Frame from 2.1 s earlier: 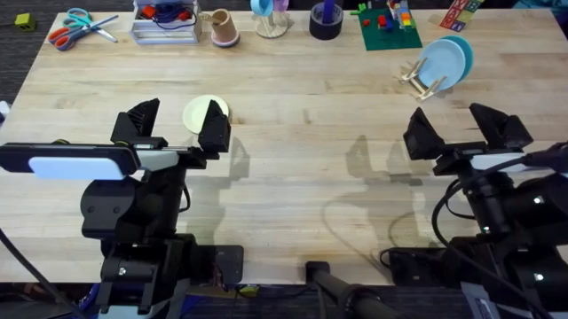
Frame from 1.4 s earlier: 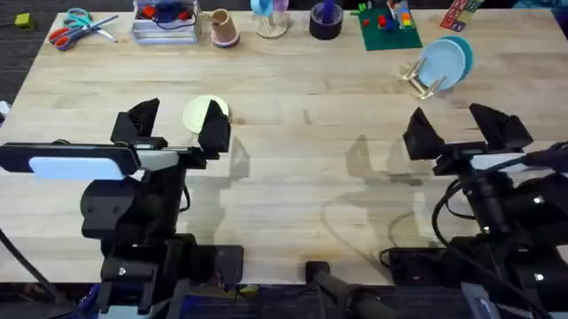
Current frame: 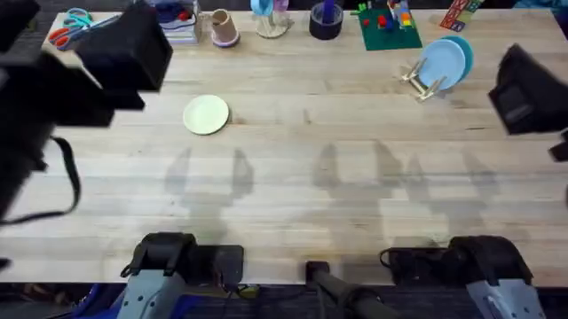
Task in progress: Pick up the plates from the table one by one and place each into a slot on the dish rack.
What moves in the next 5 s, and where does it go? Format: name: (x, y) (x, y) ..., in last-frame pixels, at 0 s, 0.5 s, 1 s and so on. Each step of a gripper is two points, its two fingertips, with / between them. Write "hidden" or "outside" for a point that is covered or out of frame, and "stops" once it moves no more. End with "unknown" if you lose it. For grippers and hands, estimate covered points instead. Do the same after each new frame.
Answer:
robot's left gripper: outside outside outside outside (138, 6)/(139, 6) (141, 28)/(141, 28) (146, 48)/(146, 48) (163, 56)/(164, 56) (172, 84)/(172, 84) (189, 94)/(189, 94) (178, 93)/(178, 93)
robot's right gripper: (520, 49)/outside outside (516, 4)/outside (492, 25)/(566, 18) stops

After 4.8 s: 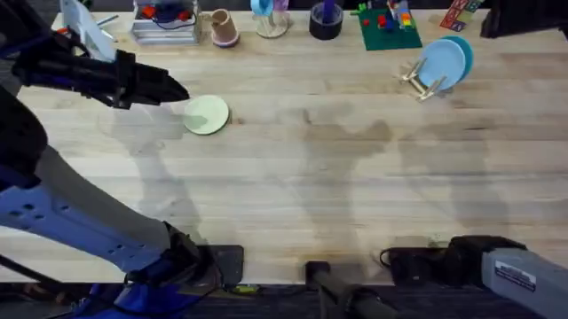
robot's left gripper: (185, 93)/(185, 93) (176, 92)/(176, 92) (185, 104)/(185, 104) (188, 112)/(188, 112) stops
robot's right gripper: (491, 29)/(565, 22) (491, 29)/(565, 22) (491, 29)/(565, 22) (491, 29)/(565, 22) (456, 29)/(513, 28) (360, 27)/(398, 26) (283, 63)/(315, 60) (245, 82)/(276, 83) (213, 94)/(245, 97) (196, 99)/(229, 104) (190, 95)/(223, 105)

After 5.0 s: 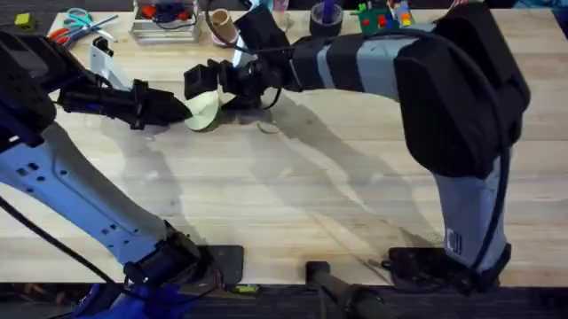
pale yellow plate: (201, 107) (201, 107) (201, 107) (200, 104) (215, 81) (280, 51) (370, 34) (447, 48) (487, 46) (490, 37) (492, 28)
robot's left gripper: (188, 113)/(188, 113) (188, 113)/(188, 113) (188, 113)/(188, 113) (185, 116)/(185, 116) (149, 78)/(149, 78) (162, 78)/(162, 78) (169, 99)/(169, 99) (161, 113)/(161, 113) (137, 116)/(161, 113) (119, 119)/(181, 110) (119, 119)/(181, 109)
robot's right gripper: (190, 95)/(223, 105) (196, 104)/(216, 110) (208, 108)/(208, 108) (208, 107)/(208, 107) (225, 80)/(225, 80) (292, 50)/(292, 50) (381, 25)/(381, 25) (463, 46)/(463, 46) (506, 40)/(506, 40) (514, 28)/(514, 28) (520, 17)/(520, 17)

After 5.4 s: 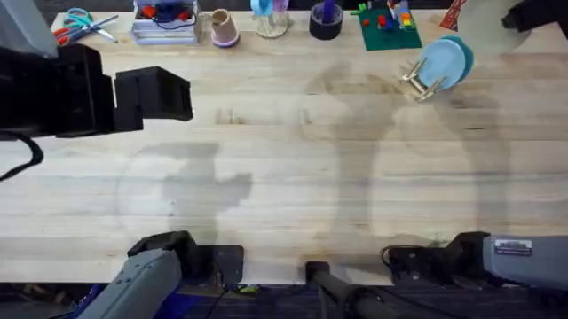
pale yellow plate: (494, 21) (484, 28) (473, 35) (466, 41) (465, 37) (456, 40) (445, 47) (439, 58) (435, 66) stops
robot's right gripper: (509, 19)/(509, 19) (497, 25)/(497, 25) (487, 32)/(487, 32) (477, 40)/(477, 40) (477, 33)/(477, 33) (467, 37)/(467, 37) (457, 41)/(457, 41) (449, 55)/(449, 55) (443, 62)/(443, 62) (439, 64)/(446, 59) (464, 42)/(472, 36)

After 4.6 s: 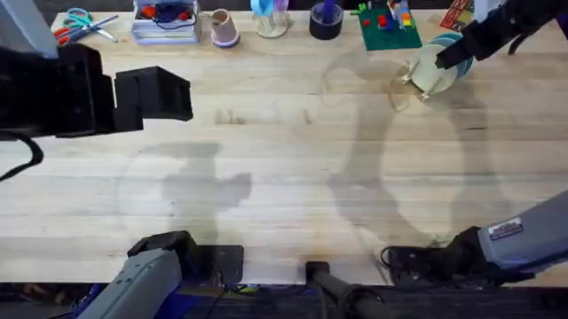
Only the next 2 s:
robot's right gripper: (440, 63)/(446, 59) (472, 39)/(483, 31) (483, 70)/(513, 52) (483, 112)/(542, 86) (473, 162)/(544, 133)

